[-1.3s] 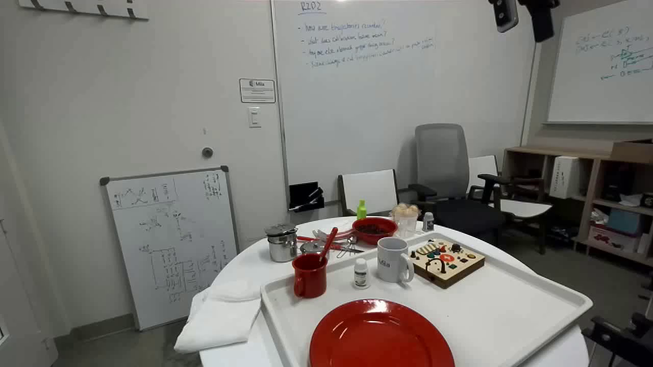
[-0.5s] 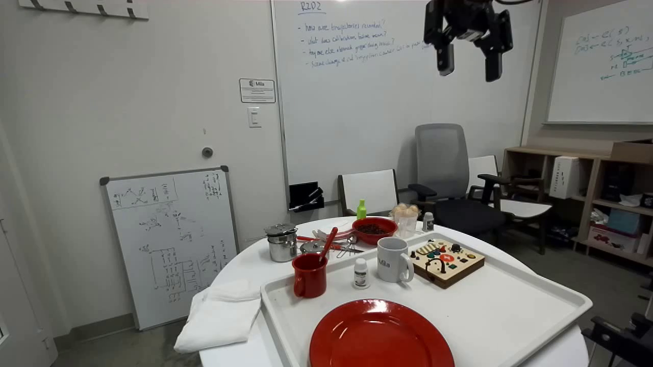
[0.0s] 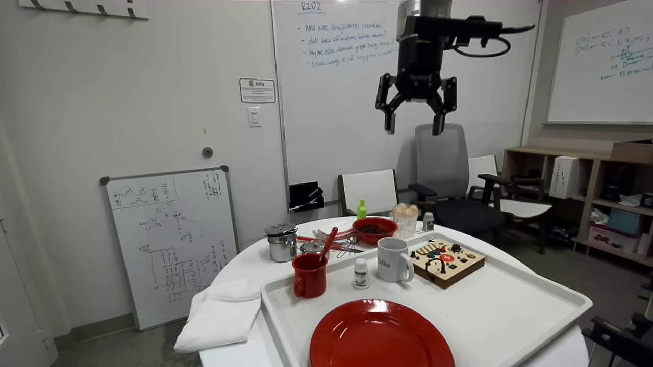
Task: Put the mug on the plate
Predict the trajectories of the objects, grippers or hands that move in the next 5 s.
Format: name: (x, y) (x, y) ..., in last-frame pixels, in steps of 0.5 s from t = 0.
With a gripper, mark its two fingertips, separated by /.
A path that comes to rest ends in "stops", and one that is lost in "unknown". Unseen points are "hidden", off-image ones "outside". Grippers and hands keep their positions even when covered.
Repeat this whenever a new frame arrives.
gripper: (434, 135)/(392, 134) (428, 176)/(387, 179) (428, 177)/(387, 180) (419, 194)/(385, 197) (405, 217)/(381, 223) (403, 228)/(380, 236) (402, 232)/(379, 239) (392, 243)/(369, 251) (390, 255)/(372, 261) (383, 263)/(378, 265) (381, 262)/(379, 263)

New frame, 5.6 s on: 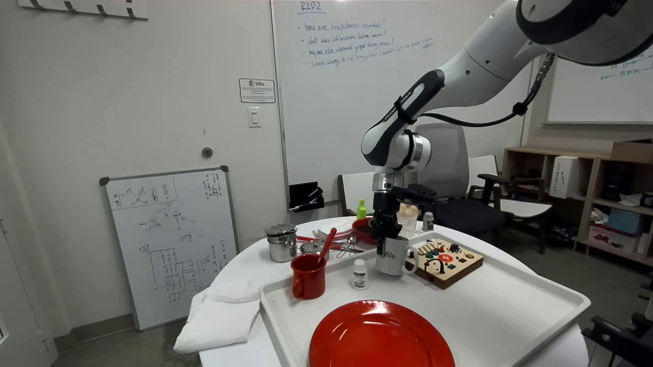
white mug with logo: (394, 256) (388, 259) (386, 257) (383, 256) (383, 255) (387, 255) (390, 257) (394, 268) (397, 283) (390, 291) (387, 299)
gripper: (385, 258)/(382, 258) (381, 260)/(379, 259) (378, 260)/(376, 259) (379, 256)/(377, 255) (378, 255)/(377, 254) (382, 254)/(381, 253) (387, 257)/(386, 256) (392, 265)/(391, 264) (396, 281)/(395, 278) (386, 288)/(385, 285) (384, 296)/(384, 293)

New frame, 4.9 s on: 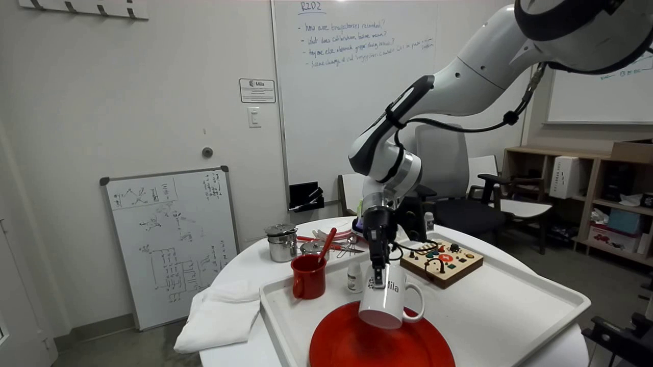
white mug with logo: (386, 296) (392, 306) (394, 312) (393, 311) (392, 311) (393, 322) (394, 328) stops
gripper: (384, 293)/(383, 291) (391, 303)/(390, 300) (392, 308)/(391, 305) (390, 307)/(389, 304) (389, 306)/(388, 303) (391, 311)/(386, 300) (394, 312)/(382, 288) (390, 308)/(374, 289) (388, 295)/(370, 281) (393, 277)/(375, 269) (386, 245)/(367, 245)

